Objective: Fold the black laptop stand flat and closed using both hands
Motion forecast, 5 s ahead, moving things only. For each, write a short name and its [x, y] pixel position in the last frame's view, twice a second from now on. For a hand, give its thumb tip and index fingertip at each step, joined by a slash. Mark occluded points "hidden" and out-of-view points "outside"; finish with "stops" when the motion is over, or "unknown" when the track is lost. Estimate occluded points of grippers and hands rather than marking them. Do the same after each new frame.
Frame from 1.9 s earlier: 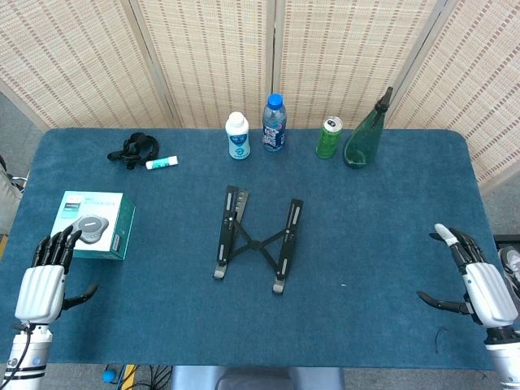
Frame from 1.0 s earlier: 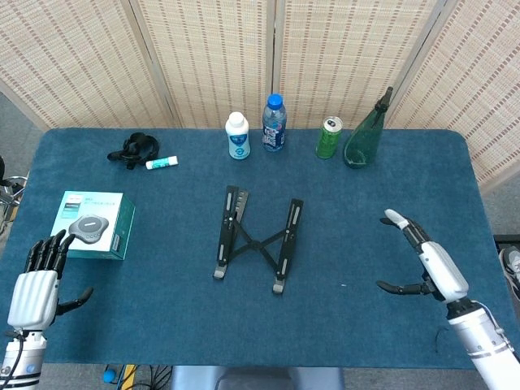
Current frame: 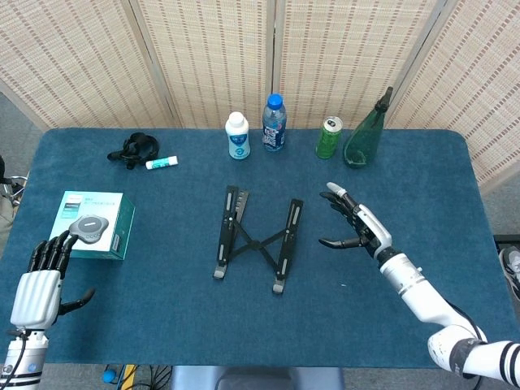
black laptop stand: [257, 238] [256, 238] [254, 240] [250, 246] [248, 252] stops
right hand: [318, 240]/[327, 184] [299, 228]/[306, 180] [285, 228]/[289, 184] [295, 272]/[277, 213] [303, 318]/[268, 251] [303, 321]/[272, 251] [304, 322]/[276, 251] [305, 321]/[280, 251] [300, 315]/[277, 249] [291, 318]/[267, 255] [288, 324]/[264, 263]

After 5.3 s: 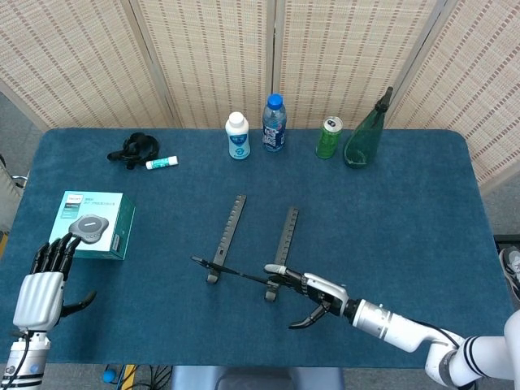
left hand: [96, 292]/[80, 238] [112, 288]/[104, 235] [152, 282]/[158, 237] [190, 282]/[201, 250] [202, 287]/[214, 257] [201, 288]/[213, 260] [201, 292]/[212, 263] [188, 277]/[197, 244] [171, 262]/[178, 225] [158, 257]/[163, 218] [153, 254]/[157, 216]
right hand: [288, 327]/[265, 267] [307, 320]/[283, 251] [328, 314]/[306, 235] [338, 313]/[318, 232] [342, 312]/[325, 232] [344, 311]/[326, 232] [345, 310]/[328, 232] [337, 314]/[317, 241] [317, 314]/[294, 246] [288, 296]/[271, 234] [288, 269]/[282, 210]

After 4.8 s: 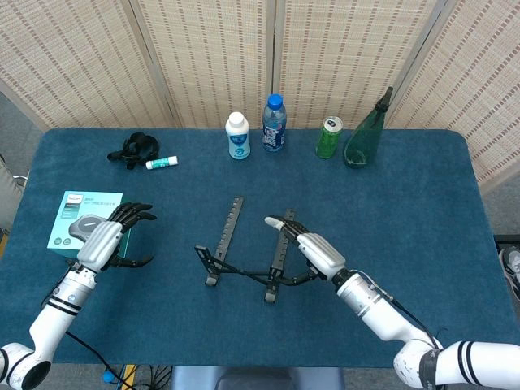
left hand: [154, 257]/[157, 218] [152, 250]/[158, 212] [169, 246]/[184, 209] [199, 241]/[220, 206] [202, 247]/[223, 211] [203, 248]/[222, 212] [207, 251]/[224, 214] [212, 252]/[228, 214] [214, 253]/[230, 215] [214, 253]/[231, 216] [218, 255]/[234, 219]
right hand: [275, 279]/[266, 219] [308, 255]/[306, 196] [319, 271]/[305, 213] [323, 284]/[293, 236] [326, 255]/[297, 210] [315, 249]/[284, 210] [309, 246]/[277, 212] [301, 245]/[271, 214] [292, 246]/[262, 214] [288, 245]/[257, 214] [284, 244]/[253, 212]

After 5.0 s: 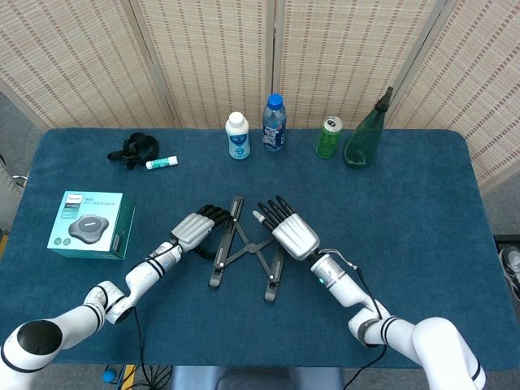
left hand: [218, 255]/[234, 219] [219, 258]/[236, 220] [223, 260]/[241, 223] [212, 254]/[229, 216] [185, 240]/[196, 199] [175, 236]/[182, 194] stops
right hand: [284, 244]/[253, 212] [279, 242]/[248, 209] [271, 243]/[238, 208] [272, 251]/[235, 218] [278, 266]/[232, 238] [274, 268]/[227, 247] [268, 266]/[223, 249] [266, 264]/[221, 249] [265, 263]/[220, 249] [260, 261]/[222, 247] [263, 258]/[219, 241]

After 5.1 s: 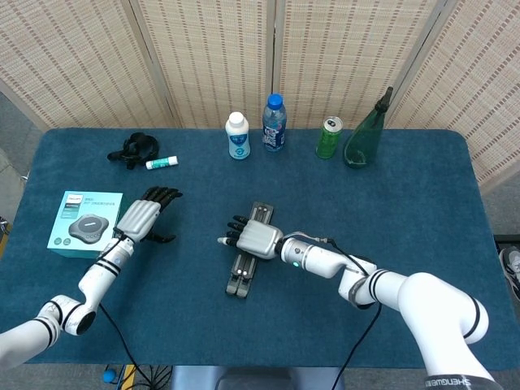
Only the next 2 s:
left hand: [175, 236]/[183, 194] [167, 233]/[174, 190] [133, 236]/[131, 191] [96, 254]/[83, 208] [81, 275]/[66, 227]
right hand: [264, 258]/[219, 240] [284, 243]/[246, 210] [358, 236]/[341, 187] [423, 258]/[424, 203] [453, 280]/[461, 223]

